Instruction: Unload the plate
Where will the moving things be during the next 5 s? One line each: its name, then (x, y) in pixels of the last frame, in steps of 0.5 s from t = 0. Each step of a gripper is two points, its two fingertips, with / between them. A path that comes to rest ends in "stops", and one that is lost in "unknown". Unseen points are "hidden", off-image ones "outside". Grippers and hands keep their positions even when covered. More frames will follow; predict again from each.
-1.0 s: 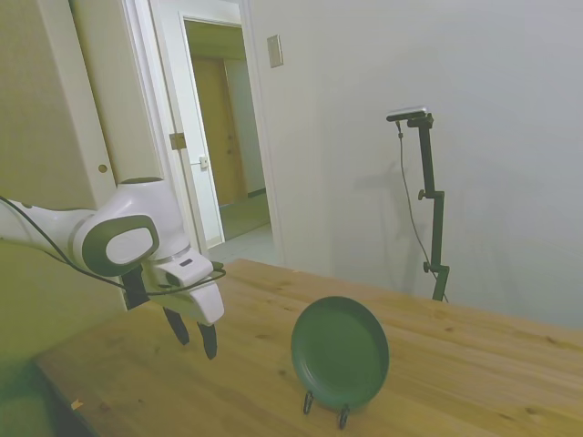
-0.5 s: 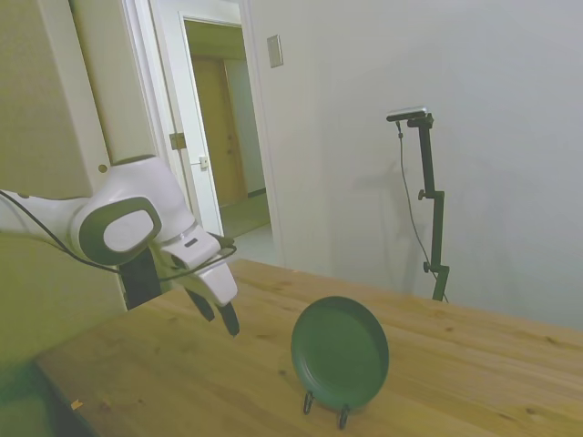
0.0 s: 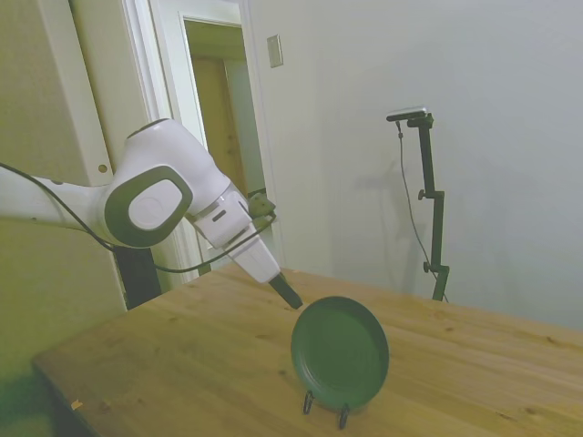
green plate: (340, 353) (340, 353) (340, 353) (340, 353) (340, 353) (343, 353) (350, 351) (353, 346) (344, 323) (320, 279) (313, 272)
black wire plate stand: (335, 376) (335, 376) (335, 376) (335, 376) (335, 376) (340, 376) (351, 374) (359, 371) stops
gripper: (291, 304)/(276, 284) (343, 302)/(327, 279) (354, 309)/(339, 284) (345, 311)/(331, 287) (347, 319)/(334, 294) (345, 320)/(337, 304) (343, 315)/(340, 308) (342, 309)/(342, 309) (331, 288)/(330, 287) (300, 235)/(300, 235) (301, 246)/(301, 246)

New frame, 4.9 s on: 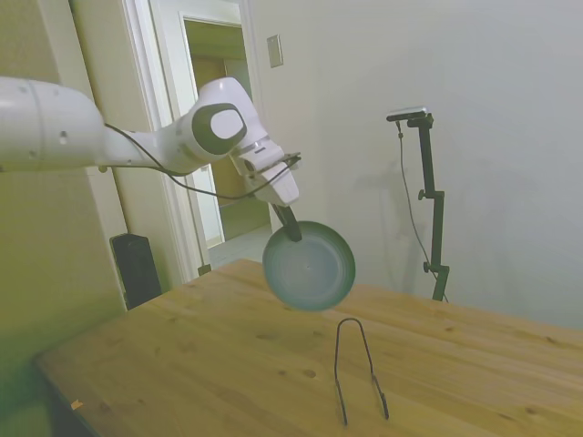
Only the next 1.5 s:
green plate: (309, 266) (328, 297) (351, 321) (359, 329)
gripper: (298, 239)/(298, 238) (320, 272)/(319, 272) (341, 298)/(341, 298) (347, 305)/(347, 305)

